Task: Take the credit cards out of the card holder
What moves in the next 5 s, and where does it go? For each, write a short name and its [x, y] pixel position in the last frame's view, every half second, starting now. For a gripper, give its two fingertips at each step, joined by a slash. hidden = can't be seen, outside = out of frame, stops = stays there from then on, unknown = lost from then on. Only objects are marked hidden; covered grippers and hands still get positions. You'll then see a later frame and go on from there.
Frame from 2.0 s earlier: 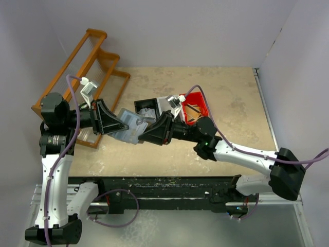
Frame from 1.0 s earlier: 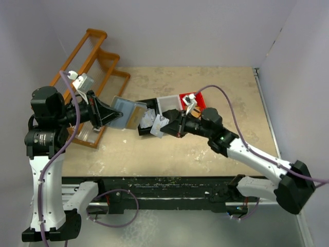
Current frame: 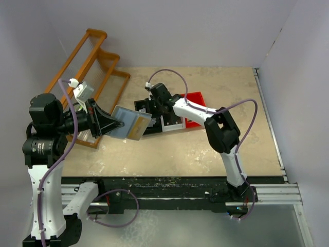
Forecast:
grey card holder: [129, 123] [130, 126] [133, 128] [135, 134] [136, 133] [131, 129] [131, 122] [131, 121] [131, 121] [132, 119] [139, 115]
gold credit card: [138, 128] [139, 130] [142, 133] [143, 141] [142, 142] [136, 141] [133, 135] [131, 132] [131, 130] [131, 130] [132, 125]
robot's left gripper: [123, 120]/[124, 121] [124, 122]/[125, 123] [127, 125]/[127, 126] [128, 130]/[128, 131] [128, 126]/[128, 137] [127, 128]/[129, 138] [128, 128]/[129, 134] [128, 128]/[128, 130] [128, 128]/[129, 129] [128, 129]/[129, 130] [127, 127]/[129, 135]
robot's right gripper: [145, 118]/[148, 118] [145, 105]/[158, 102] [147, 110]/[151, 93] [133, 131]/[132, 123] [135, 126]/[135, 126] [139, 117]/[139, 116] [140, 117]/[140, 117] [138, 120]/[139, 111] [128, 115]/[131, 105] [131, 117]/[132, 114] [141, 113]/[141, 113]

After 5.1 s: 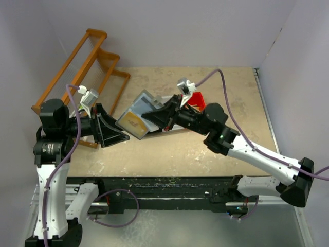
grey card holder: [140, 114] [138, 119] [140, 119] [139, 119] [135, 118] [133, 117] [136, 121] [137, 123] [136, 122] [137, 124] [132, 126]
gold credit card: [133, 124] [128, 125] [130, 123] [130, 123] [128, 120] [128, 119] [130, 122] [131, 124] [131, 123] [129, 126] [127, 129]
robot's left gripper: [127, 127]/[129, 136] [127, 125]/[128, 132] [128, 127]/[128, 130] [128, 126]/[128, 128] [125, 118]/[126, 119] [124, 124]/[125, 124] [127, 128]/[128, 129] [128, 128]/[128, 128] [127, 126]/[128, 127] [128, 128]/[128, 130] [128, 134]/[128, 136]
robot's right gripper: [142, 113]/[143, 113] [138, 120]/[139, 120] [142, 118]/[142, 118] [143, 120]/[143, 119] [173, 102]/[181, 102] [134, 120]/[139, 115] [136, 134]/[139, 128] [138, 129]/[142, 124] [136, 126]/[137, 123] [134, 126]/[134, 125] [133, 127]/[133, 126]

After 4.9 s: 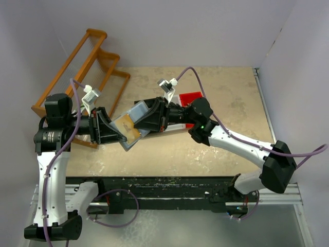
grey card holder: [132, 126] [132, 126] [132, 126] [135, 129] [137, 129] [137, 128] [137, 128] [132, 125] [137, 130] [149, 141] [157, 150]
gold credit card: [127, 129] [127, 130] [127, 130] [131, 133] [134, 133] [134, 132] [142, 129] [164, 117] [178, 111] [188, 108] [192, 110]
robot's left gripper: [128, 134]/[128, 136] [128, 135]/[128, 138] [128, 134]/[128, 137] [129, 137]/[128, 139] [129, 136]/[128, 137] [128, 134]/[128, 136] [129, 134]/[129, 136] [125, 129]/[126, 130] [129, 129]/[131, 130] [148, 147]/[149, 149] [149, 146]/[149, 149]
robot's right gripper: [133, 126]/[133, 126] [135, 130]/[133, 127] [132, 126]/[132, 126] [138, 133]/[138, 133] [140, 136]/[140, 136] [139, 135]/[139, 135] [146, 135]/[146, 135] [164, 121]/[164, 121] [198, 110]/[198, 110] [201, 108]/[201, 108] [192, 110]/[194, 111]

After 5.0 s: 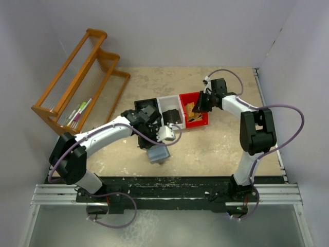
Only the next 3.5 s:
robot's left gripper: [149, 146]/[149, 149] [149, 131]/[149, 149] [114, 102]/[128, 117] [102, 120]/[118, 127] [103, 128]/[120, 134] [98, 133]/[116, 136] stops
robot's right gripper: [192, 110]/[194, 111] [199, 100]/[212, 101] [229, 112]/[246, 121] [234, 121]/[252, 128] [238, 126]/[256, 134] [230, 128]/[248, 133] [229, 124]/[248, 128] [228, 125]/[247, 129]

